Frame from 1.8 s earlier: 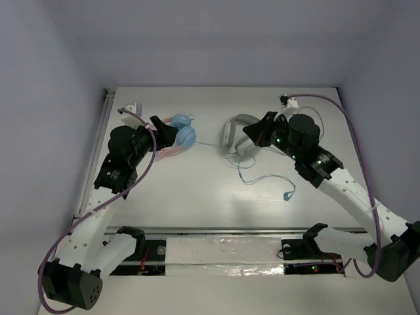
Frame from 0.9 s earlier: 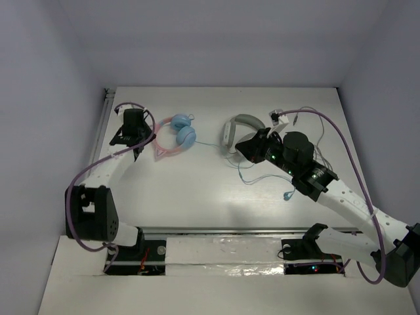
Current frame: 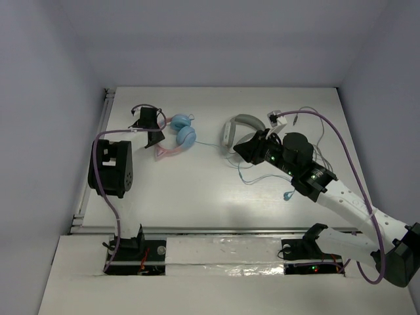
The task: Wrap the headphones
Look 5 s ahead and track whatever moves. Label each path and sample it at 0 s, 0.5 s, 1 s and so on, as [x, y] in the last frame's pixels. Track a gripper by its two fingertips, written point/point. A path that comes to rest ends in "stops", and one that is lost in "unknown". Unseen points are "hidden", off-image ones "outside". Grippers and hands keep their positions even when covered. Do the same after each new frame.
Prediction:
pink and blue cat-ear headphones: [177, 135] [182, 124] [188, 113] [192, 106] [193, 101] [196, 95] [195, 92] [196, 93] [210, 115] [211, 143] [212, 167]
robot's left gripper: [151, 143]/[159, 140] [158, 141]/[160, 140] [159, 115]/[162, 115] [166, 105]/[168, 105] [167, 99]/[169, 98] [172, 94]/[174, 94] [179, 97]/[180, 96] [169, 102]/[171, 101] [180, 119]/[183, 118] [189, 136]/[192, 136] [188, 158]/[190, 158]
robot's right gripper: [234, 147]/[235, 146] [235, 146]/[235, 146] [227, 146]/[235, 142] [221, 141]/[232, 136] [217, 139]/[224, 135] [219, 146]/[219, 146] [205, 158]/[205, 158] [197, 188]/[197, 188] [199, 190]/[199, 190] [207, 183]/[207, 183] [222, 170]/[222, 170]

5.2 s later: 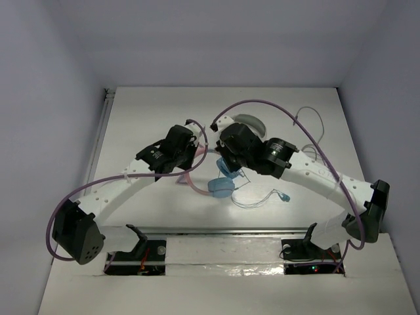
pink and blue cat-ear headphones: [213, 175] [217, 177] [220, 175] [226, 164] [231, 138] [234, 113] [227, 94] [215, 80] [209, 130] [211, 162] [223, 186]
robot's left gripper: [190, 160]/[193, 161] [196, 163]/[198, 164] [199, 160]/[202, 161] [204, 147]/[206, 149] [206, 124]/[208, 125] [206, 103]/[209, 104] [198, 87]/[201, 87] [182, 83]/[185, 82] [178, 128]/[181, 128] [185, 153]/[188, 154] [197, 168]/[200, 169]
robot's right gripper: [226, 159]/[226, 159] [239, 138]/[239, 138] [247, 138]/[247, 138] [237, 145]/[237, 145] [224, 151]/[224, 151] [222, 160]/[222, 160] [215, 186]/[215, 186] [211, 209]/[211, 209] [226, 190]/[226, 190] [232, 175]/[232, 175] [241, 159]/[241, 159]

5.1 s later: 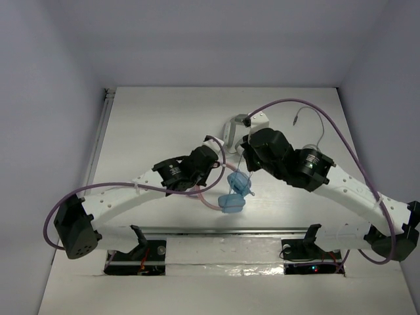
pink and blue cat-ear headphones: [225, 190] [228, 194] [233, 194] [237, 174] [241, 155] [244, 143] [243, 135] [238, 125] [242, 141] [239, 160] [236, 168]
robot's left gripper: [201, 172]/[203, 173] [205, 178]/[208, 180] [212, 176]/[214, 178] [213, 155]/[216, 157] [216, 131]/[219, 133] [217, 124]/[220, 126] [214, 118]/[218, 119] [210, 112]/[214, 112] [214, 138]/[217, 138] [214, 161]/[217, 161] [212, 166]/[215, 166]
robot's right gripper: [244, 153]/[244, 153] [258, 143]/[258, 143] [254, 149]/[254, 149] [251, 150]/[251, 150] [240, 151]/[240, 151] [237, 153]/[238, 152] [233, 157]/[233, 157] [237, 164]/[237, 164] [231, 166]/[231, 166] [229, 163]/[230, 165] [226, 149]/[229, 152]

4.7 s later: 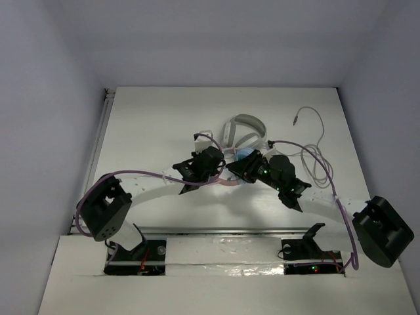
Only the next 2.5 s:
pink and blue cat-ear headphones: [236, 166] [236, 170] [208, 140] [192, 130] [189, 132] [189, 133]
robot's left gripper: [211, 163]/[214, 163] [210, 162]/[213, 162] [180, 134]/[183, 133] [170, 129]/[172, 128] [157, 125]/[172, 121] [138, 94]/[163, 89]
robot's right gripper: [227, 164]/[229, 166] [236, 141]/[236, 141] [272, 149]/[272, 149] [261, 160]/[261, 160] [253, 158]/[259, 158] [283, 129]/[300, 131]

